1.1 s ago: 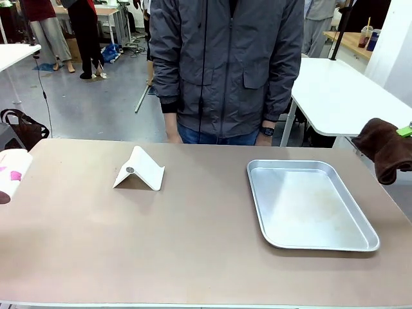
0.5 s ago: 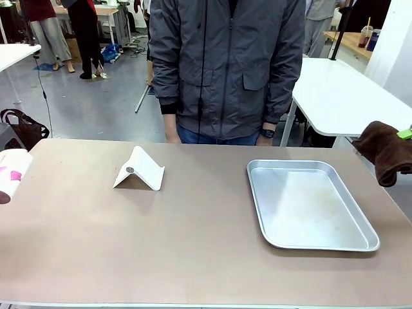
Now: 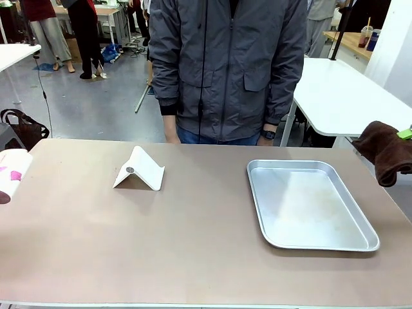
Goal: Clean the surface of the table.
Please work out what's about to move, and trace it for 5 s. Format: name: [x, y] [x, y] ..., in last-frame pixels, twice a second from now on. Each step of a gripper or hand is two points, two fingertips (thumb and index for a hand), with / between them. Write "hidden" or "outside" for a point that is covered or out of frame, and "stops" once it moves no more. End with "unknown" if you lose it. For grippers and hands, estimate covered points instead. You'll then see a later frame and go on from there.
pink lint roller with black handle: [3, 173] [3, 173] [11, 171] [50, 163] [90, 156] [128, 151] [145, 154] [148, 160] [145, 165] [144, 163] [144, 160]
rolled brown towel: [386, 151] [386, 151] [376, 152] [329, 154] [282, 157] [242, 172] [230, 186] [230, 189] [227, 194] stops
hand on the right: [256, 157]/[259, 165] [256, 157]/[260, 166] [256, 157]/[260, 166] [254, 156]/[258, 164] [253, 154]/[257, 163] [252, 153]/[256, 161] stops
robot's left gripper: outside outside outside outside [35, 130]/[36, 138] [113, 140]/[110, 146] [135, 146]/[131, 150] [137, 147]/[132, 151] [134, 155]/[129, 158] [136, 142]/[130, 146] [136, 146]/[130, 149]
robot's right gripper: [391, 143]/[394, 137] [391, 143]/[394, 137] [391, 143]/[394, 137] [360, 138]/[361, 132] [276, 144]/[274, 139] [239, 164]/[236, 160] [224, 182]/[221, 179] [225, 182]/[222, 178] [226, 186]/[223, 182] stops

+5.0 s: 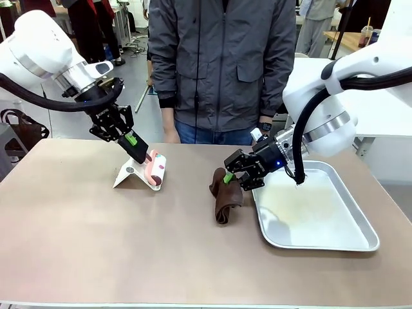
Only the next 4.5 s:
rolled brown towel: [226, 195] [226, 195] [221, 200] stops
robot's left gripper: [136, 146]/[130, 149] [136, 148]/[131, 151] [139, 146]/[126, 153] [138, 137]/[115, 149] [109, 129]/[86, 144] [64, 134]/[57, 158] [42, 144]/[53, 172] [44, 149]/[53, 175] stops
robot's right gripper: [224, 187]/[221, 183] [224, 186]/[221, 182] [232, 191]/[220, 175] [234, 191]/[219, 172] [244, 183]/[226, 164] [280, 177]/[271, 147] [314, 174]/[315, 137] [310, 175]/[309, 138] stops

